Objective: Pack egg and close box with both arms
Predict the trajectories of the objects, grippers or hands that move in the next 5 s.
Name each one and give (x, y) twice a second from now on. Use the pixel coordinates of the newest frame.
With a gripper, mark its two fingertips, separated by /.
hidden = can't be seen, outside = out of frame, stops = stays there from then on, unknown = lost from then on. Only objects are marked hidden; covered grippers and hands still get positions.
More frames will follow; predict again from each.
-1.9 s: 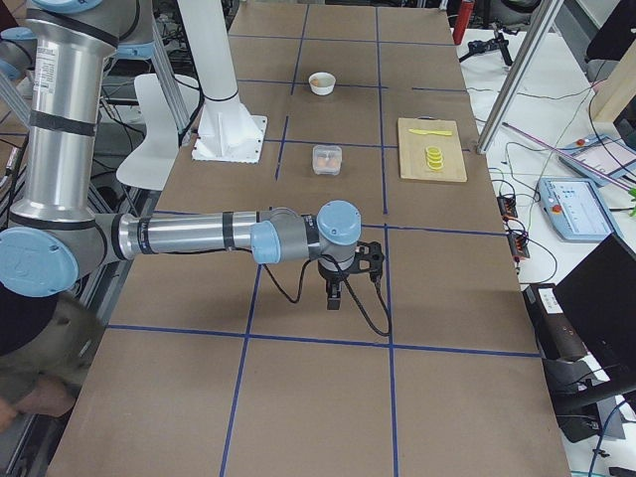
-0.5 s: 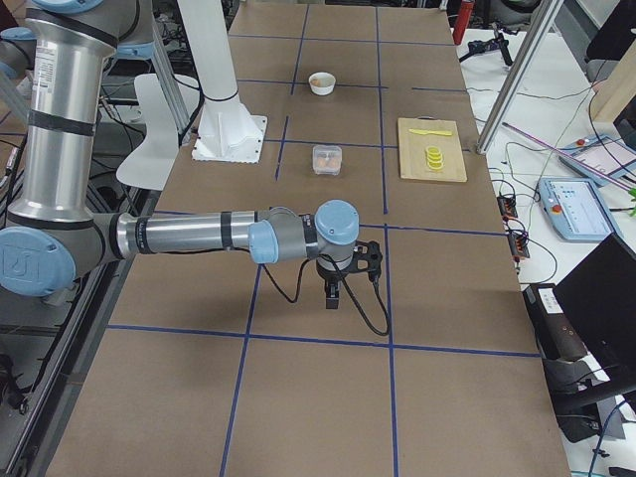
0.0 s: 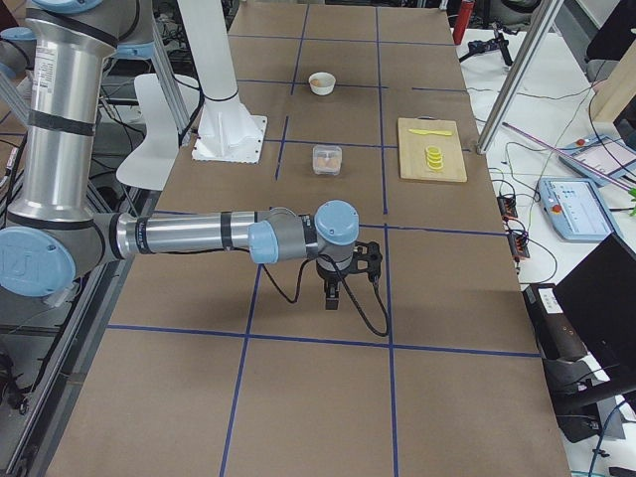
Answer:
robot's left gripper: outside outside (372, 11)/(359, 17) (351, 49)/(334, 50) (338, 65)/(320, 63) (332, 73)/(314, 70) (328, 78)/(312, 76) (327, 82)/(313, 79) (326, 84)/(312, 81) stops

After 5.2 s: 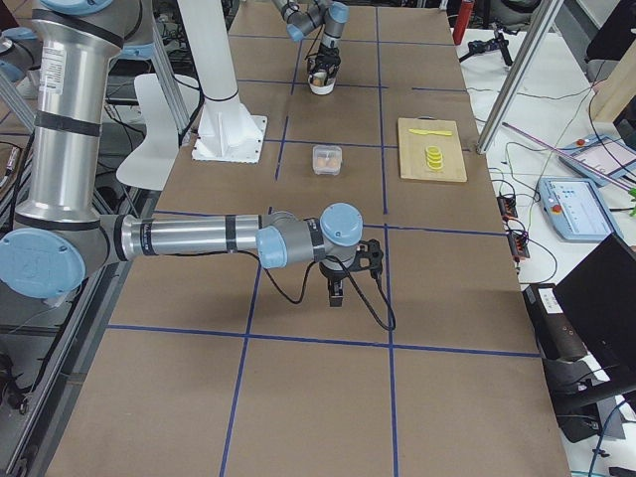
brown egg: (317, 82) (320, 82) (322, 82) (324, 80) (326, 77) (332, 76) (342, 81) (340, 99) (332, 123) (328, 139) (327, 146)
robot's left gripper: (322, 87)/(309, 85) (321, 89)/(312, 87) (323, 88)/(314, 87) (325, 87)/(316, 85) (327, 83)/(317, 82) (333, 78)/(324, 78) (347, 83)/(337, 84) (344, 102)/(336, 103) (333, 131)/(325, 133) (329, 143)/(321, 146) (329, 148)/(321, 151)

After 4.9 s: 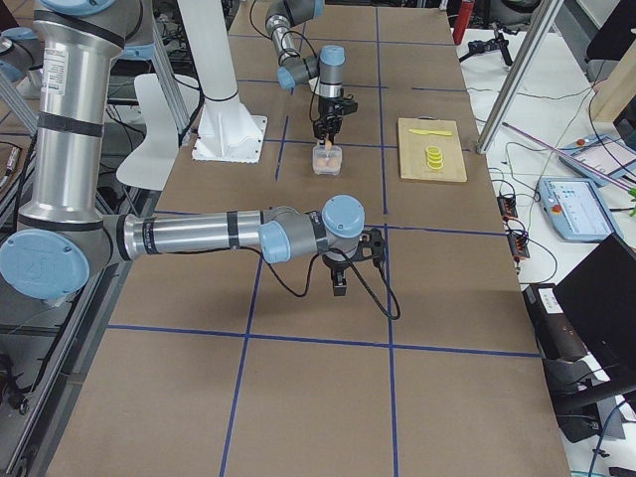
robot's left gripper: (329, 148)/(321, 150) (329, 150)/(321, 153) (331, 146)/(317, 153) (341, 132)/(329, 140) (364, 94)/(352, 102) (380, 71)/(367, 80) (387, 57)/(374, 66) (388, 30)/(378, 40) (380, 4)/(373, 14) outside outside
robot's right gripper: (334, 257)/(337, 289) (334, 257)/(337, 289) (337, 254)/(339, 284) (347, 226)/(347, 254) (341, 187)/(338, 210) (329, 146)/(324, 167) (336, 123)/(330, 144) (348, 157)/(345, 179) (350, 222)/(352, 250) (344, 286)/(348, 319) (339, 292)/(344, 326)

